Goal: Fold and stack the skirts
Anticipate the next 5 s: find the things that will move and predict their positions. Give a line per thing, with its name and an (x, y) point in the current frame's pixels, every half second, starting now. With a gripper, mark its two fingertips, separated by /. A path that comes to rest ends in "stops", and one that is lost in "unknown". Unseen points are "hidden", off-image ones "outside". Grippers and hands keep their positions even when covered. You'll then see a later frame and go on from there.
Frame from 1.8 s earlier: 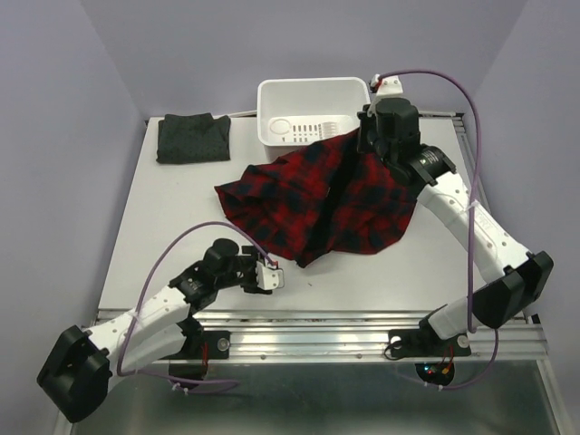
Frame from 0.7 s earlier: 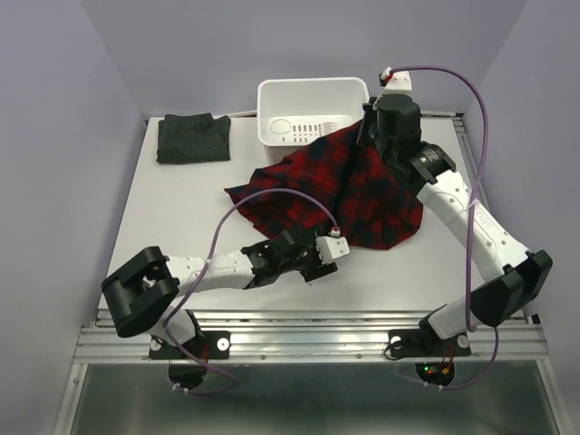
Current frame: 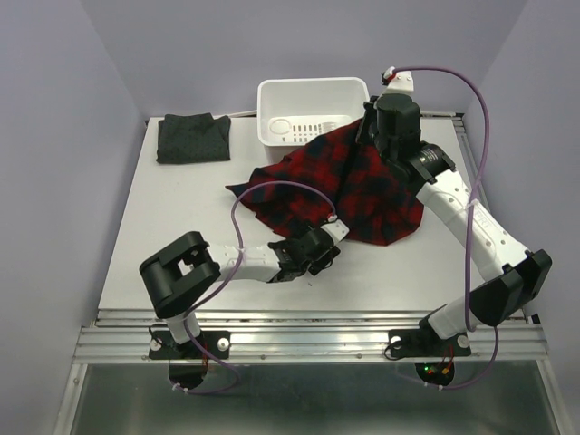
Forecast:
red plaid skirt: (332, 190) (332, 189) (337, 183) (322, 189) (318, 232) (317, 250) (316, 250) (316, 250) (315, 246) (304, 209) (305, 180)
robot's left gripper: (301, 239)/(318, 256) (312, 233)/(322, 241) (306, 227)/(306, 227) (253, 173)/(253, 173) (242, 217)/(242, 217) (237, 242)/(237, 242) (230, 246)/(230, 246) (232, 246)/(232, 246) (234, 244)/(234, 244) (219, 165)/(219, 165) (214, 136)/(214, 136)
robot's right gripper: (365, 119)/(365, 119) (365, 118)/(365, 118) (373, 105)/(373, 105) (400, 77)/(400, 77) (372, 179)/(373, 179) (327, 185)/(352, 169) (360, 212)/(371, 178) (366, 247)/(363, 214) (352, 229)/(351, 222) (368, 145)/(368, 145) (379, 120)/(379, 120)

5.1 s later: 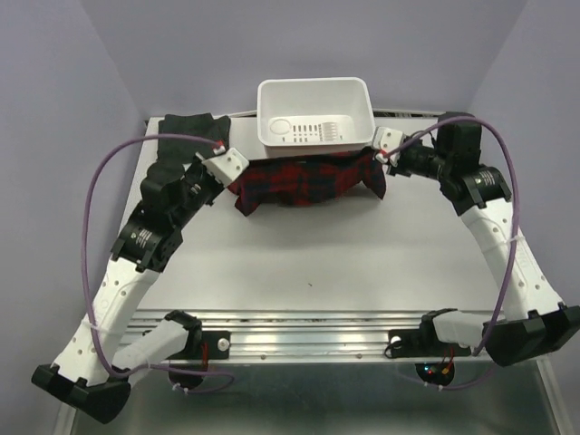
red plaid skirt: (306, 179) (306, 217) (304, 175) (309, 176) (312, 194) (305, 183) (305, 182) (306, 183) (301, 169) (296, 230) (295, 235)
robot's left gripper: (219, 165)/(219, 165) (232, 240)/(232, 240) (234, 172)/(234, 172) (204, 118)/(204, 118) (215, 142)/(215, 142) (224, 135)/(224, 135) (220, 147)/(220, 147) (227, 121)/(227, 121) (227, 153)/(228, 155) (221, 217)/(227, 247) (226, 199)/(239, 207)
robot's right gripper: (379, 147)/(379, 147) (381, 220)/(381, 220) (378, 163)/(378, 163) (396, 100)/(396, 100) (392, 115)/(392, 115) (381, 121)/(381, 121) (387, 137)/(387, 137) (375, 107)/(375, 107) (384, 152)/(384, 151) (393, 248)/(392, 212) (366, 211)/(375, 196)

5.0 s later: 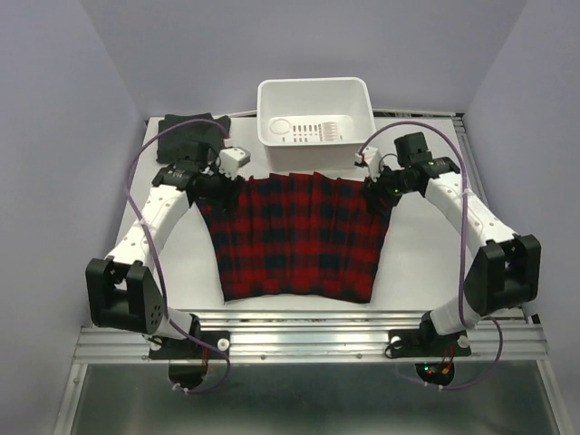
robot's left gripper: (226, 199)/(238, 207) (196, 208)/(213, 205) (192, 205)/(206, 204) (189, 201)/(199, 220) (184, 200)/(199, 201) (186, 211)/(201, 205) (191, 216)/(205, 208) (201, 215)/(212, 208) (199, 197)/(199, 197) (190, 149)/(190, 149) (267, 153)/(267, 153)
robot's right gripper: (366, 211)/(375, 196) (364, 246)/(372, 232) (373, 243)/(376, 224) (357, 206)/(369, 184) (256, 263)/(266, 241) (247, 275)/(258, 259) (243, 288)/(256, 269) (255, 282)/(255, 281) (241, 277)/(242, 276) (243, 246)/(244, 245) (306, 246)/(307, 246)

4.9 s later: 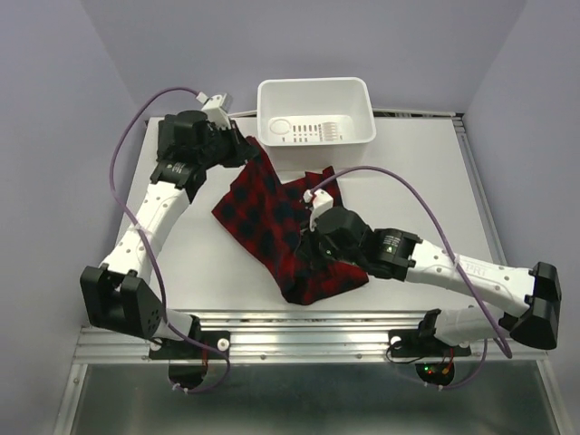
red plaid skirt: (290, 229) (293, 228) (295, 226) (298, 224) (303, 230) (305, 233) (306, 234) (306, 234) (306, 234) (308, 231) (309, 229)
robot's left gripper: (258, 150)/(258, 150) (288, 150)/(288, 150) (290, 145)/(290, 145) (298, 136)/(298, 136) (314, 150)/(314, 150) (306, 143)/(324, 143) (224, 148)/(249, 149) (237, 229)/(251, 222) (243, 229)/(255, 221) (245, 228)/(258, 220) (252, 222)/(265, 216)
robot's right gripper: (297, 248)/(298, 248) (324, 248)/(325, 248) (325, 246)/(326, 245) (334, 244)/(335, 244) (353, 249)/(354, 249) (345, 250)/(375, 248) (339, 232)/(367, 226) (350, 249)/(362, 250) (351, 262)/(363, 265) (353, 253)/(353, 253) (359, 250)/(359, 250)

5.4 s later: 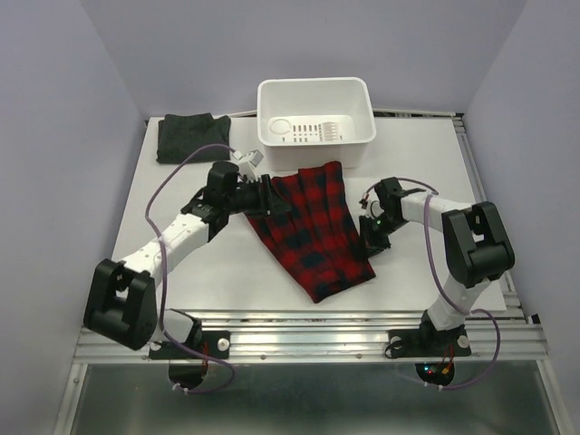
red plaid skirt: (309, 229) (309, 228) (307, 234) (304, 240) (300, 245) stops
robot's left gripper: (281, 208)/(290, 207) (286, 231)/(287, 230) (276, 208)/(291, 211) (257, 191)/(270, 200) (271, 206)/(278, 206) (267, 197)/(278, 197) (261, 222)/(265, 236) (292, 282)/(284, 306) (295, 304)/(285, 327) (301, 299)/(294, 323) (301, 308)/(295, 327)
robot's right gripper: (358, 260)/(358, 260) (358, 252)/(358, 252) (347, 241)/(364, 243) (334, 269)/(344, 272) (322, 215)/(334, 214) (316, 231)/(326, 233) (319, 241)/(326, 237) (301, 298)/(308, 297) (301, 292)/(308, 292) (304, 254)/(311, 254) (311, 262)/(316, 262)

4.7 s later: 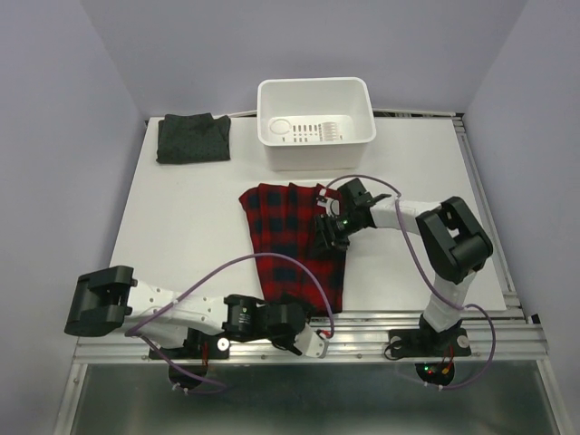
red plaid skirt: (298, 245) (298, 246) (299, 249) (301, 255) (300, 256) (295, 243) (293, 240) (291, 242) (289, 246) (293, 257) (302, 274)
robot's left gripper: (300, 302)/(292, 326) (301, 309)/(295, 326) (301, 312)/(300, 312) (315, 318)/(315, 318) (310, 305)/(310, 305) (310, 274)/(306, 303) (318, 275)/(314, 308) (313, 293)/(307, 322) (309, 302)/(306, 320) (315, 309)/(314, 313) (318, 321)/(317, 325)
robot's right gripper: (309, 258)/(317, 259) (311, 264)/(316, 264) (313, 267)/(318, 267) (314, 257)/(322, 256) (313, 235)/(322, 232) (312, 238)/(319, 237) (312, 238)/(319, 237) (312, 244)/(318, 243) (310, 251)/(315, 250) (309, 254)/(316, 252) (301, 206)/(313, 201)

